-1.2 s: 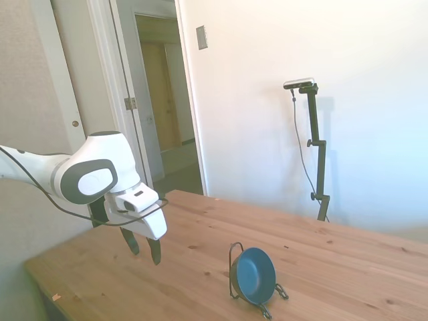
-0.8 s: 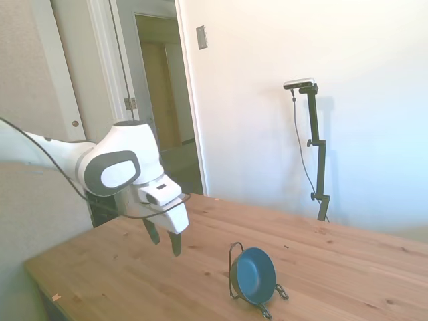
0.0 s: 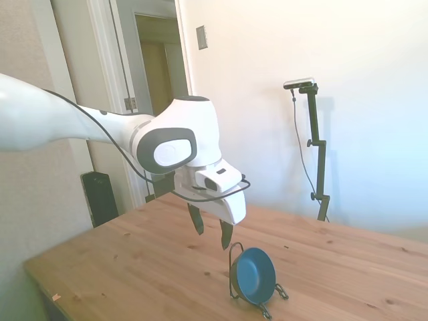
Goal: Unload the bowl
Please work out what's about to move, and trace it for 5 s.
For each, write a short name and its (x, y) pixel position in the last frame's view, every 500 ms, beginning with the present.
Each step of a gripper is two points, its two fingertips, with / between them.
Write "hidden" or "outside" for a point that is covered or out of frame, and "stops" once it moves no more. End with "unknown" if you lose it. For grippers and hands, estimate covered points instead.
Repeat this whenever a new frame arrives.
blue bowl: (253, 276) (253, 276) (253, 276) (253, 276) (253, 276) (253, 276) (253, 276) (261, 276) (262, 272) (239, 267) (198, 275)
gripper: (227, 246)/(204, 232) (233, 261)/(207, 245) (250, 280)/(218, 263) (251, 278)/(219, 263) (248, 274)/(216, 264) (243, 277)/(211, 269) (237, 271)/(217, 266) (237, 270)/(229, 268) (246, 255)/(246, 255) (222, 240)/(222, 240) (168, 254)/(168, 254)

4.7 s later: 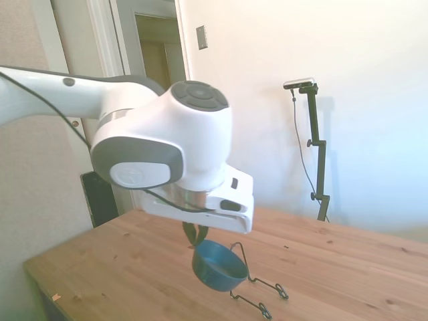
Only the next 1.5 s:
blue bowl: (219, 266) (184, 280) (182, 276) (181, 273)
gripper: (196, 243)/(196, 243) (164, 261)/(164, 261) (160, 264)/(160, 264) (161, 268)/(161, 268)

